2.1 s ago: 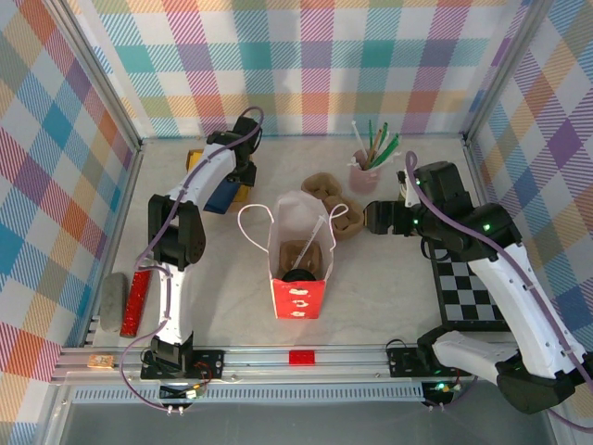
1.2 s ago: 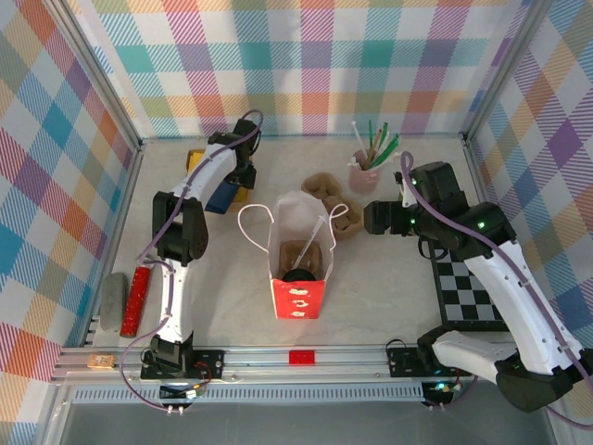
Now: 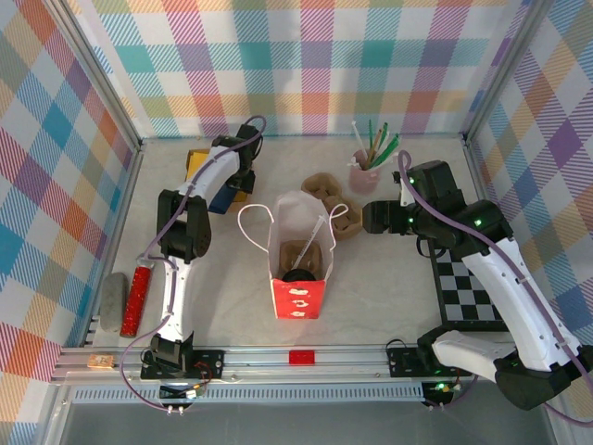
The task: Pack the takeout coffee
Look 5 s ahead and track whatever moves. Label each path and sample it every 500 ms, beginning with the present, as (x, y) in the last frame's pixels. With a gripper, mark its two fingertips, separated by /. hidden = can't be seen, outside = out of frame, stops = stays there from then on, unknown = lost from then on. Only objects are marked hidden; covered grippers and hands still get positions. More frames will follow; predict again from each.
blue napkin: (226, 186) (225, 186) (222, 182) (221, 169) (239, 140) (256, 111) (290, 130) (305, 168) (299, 183) (300, 189) (297, 190)
robot's left gripper: (223, 185)/(241, 189) (225, 185)/(235, 188) (228, 180)/(228, 180) (214, 149)/(215, 149) (221, 126)/(222, 126) (241, 105)/(241, 105) (278, 127)/(279, 127) (293, 170)/(294, 170) (292, 187)/(293, 187) (292, 194)/(292, 194) (286, 197)/(287, 197)
robot's right gripper: (369, 215)/(405, 213) (370, 215)/(405, 213) (372, 216)/(405, 214) (376, 216)/(409, 214) (381, 218)/(413, 216) (381, 220)/(414, 218) (382, 222)/(414, 221) (384, 227)/(414, 226) (382, 230)/(411, 230) (379, 229)/(407, 230) (376, 228)/(402, 229)

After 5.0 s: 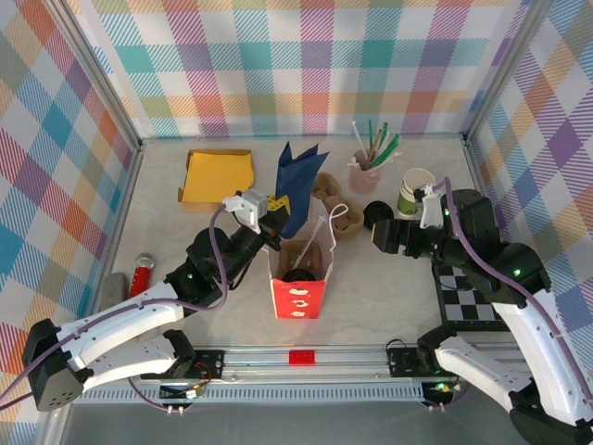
blue napkin: (297, 190) (300, 189) (300, 194) (298, 204) (295, 222) (294, 242) stops
robot's left gripper: (286, 197)/(287, 197) (289, 196)/(290, 196) (289, 200)/(290, 200) (285, 202)/(291, 205) (282, 201)/(294, 207) (281, 202)/(294, 208) (273, 185)/(294, 196) (261, 173)/(288, 185) (244, 168)/(276, 176) (232, 181)/(262, 185) (244, 201)/(271, 205)
robot's right gripper: (376, 228)/(402, 229) (373, 227)/(399, 227) (372, 227)/(398, 228) (372, 228)/(397, 229) (372, 228)/(397, 229) (371, 229)/(396, 229) (360, 230)/(391, 231) (359, 227)/(390, 228) (355, 223)/(386, 224) (347, 216)/(379, 218) (327, 226)/(359, 225)

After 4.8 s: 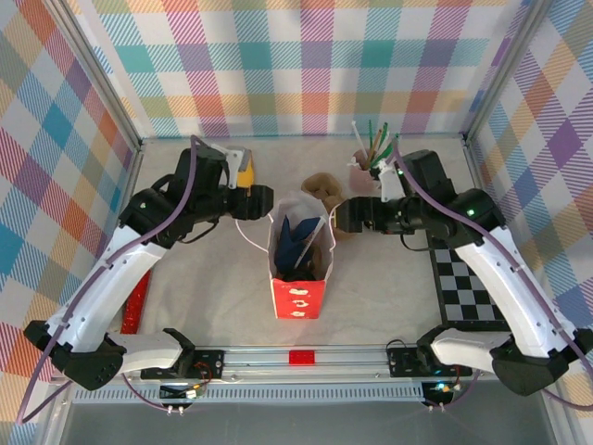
blue napkin: (294, 242) (294, 242) (294, 242) (293, 241) (292, 237) (290, 234) (288, 227) (286, 218) stops
red paper bag: (299, 254) (299, 254) (299, 254) (299, 253) (298, 249) (298, 245) (297, 239) (299, 230) stops
white wrapped straw: (308, 244) (308, 244) (308, 244) (307, 242) (307, 237) (306, 232) (305, 224) (304, 215) stops
brown pulp cup carrier: (300, 265) (300, 265) (300, 265) (300, 263) (300, 258) (300, 253) (300, 246) (300, 237) stops
coffee cup with black lid: (298, 281) (298, 281) (298, 281) (298, 279) (297, 273) (296, 268) (296, 259) (297, 250) stops
robot's left gripper: (240, 191)/(268, 195) (251, 210)/(273, 213) (255, 215)/(276, 218) (261, 217)/(278, 220) (268, 218)/(273, 219) (267, 214)/(268, 214) (262, 203)/(263, 203) (260, 194)/(261, 194) (247, 190)/(271, 190) (230, 179)/(265, 181) (191, 185)/(229, 187)
robot's right gripper: (337, 219)/(369, 219) (322, 233)/(349, 229) (327, 231)/(360, 225) (318, 236)/(351, 227) (334, 233)/(337, 232) (336, 219)/(336, 219) (334, 204)/(335, 204) (332, 190)/(332, 190) (319, 192)/(340, 186) (315, 192)/(351, 180) (347, 190)/(386, 176)

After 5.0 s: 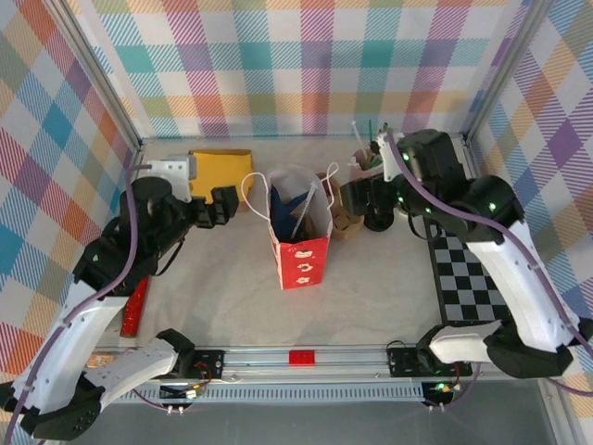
robot's left gripper: (192, 185)/(230, 187) (167, 203)/(204, 202) (157, 227)/(198, 224) (154, 239)/(195, 234) (161, 251)/(199, 245) (162, 256)/(199, 249) (163, 259)/(199, 252) (158, 260)/(194, 251) (157, 259)/(194, 249) (156, 256)/(193, 246) (158, 252)/(193, 242)
robot's right gripper: (347, 189)/(386, 175) (372, 202)/(413, 186) (374, 228)/(413, 214) (376, 236)/(414, 224) (388, 244)/(425, 238) (392, 251)/(428, 248) (396, 258)/(432, 257) (396, 252)/(433, 251) (399, 245)/(435, 245) (398, 243)/(433, 243) (398, 239)/(432, 240)

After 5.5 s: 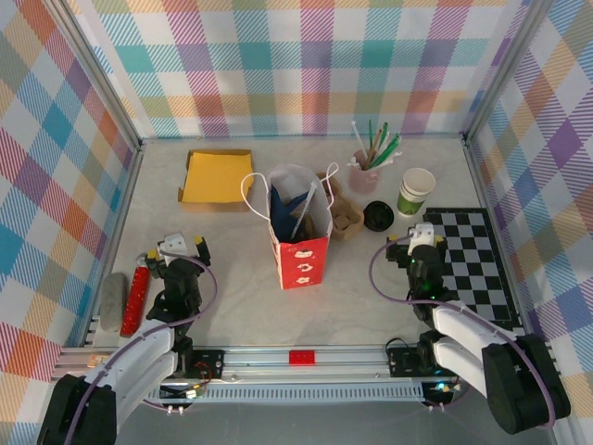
robot's left gripper: (157, 249)/(192, 238) (159, 247)/(193, 236) (162, 245)/(195, 234) (164, 239)/(197, 228) (164, 235)/(197, 223) (164, 235)/(197, 223) (166, 235)/(198, 223) (167, 234)/(200, 223) (171, 233)/(204, 224) (184, 227)/(216, 223) (188, 217)/(220, 215)
robot's right gripper: (397, 236)/(431, 237) (398, 230)/(433, 232) (398, 229)/(432, 230) (399, 227)/(433, 229) (401, 221)/(435, 224) (400, 219)/(434, 222) (398, 217)/(431, 220) (393, 219)/(425, 219) (388, 214)/(421, 213) (392, 214)/(424, 215) (393, 214)/(425, 215)

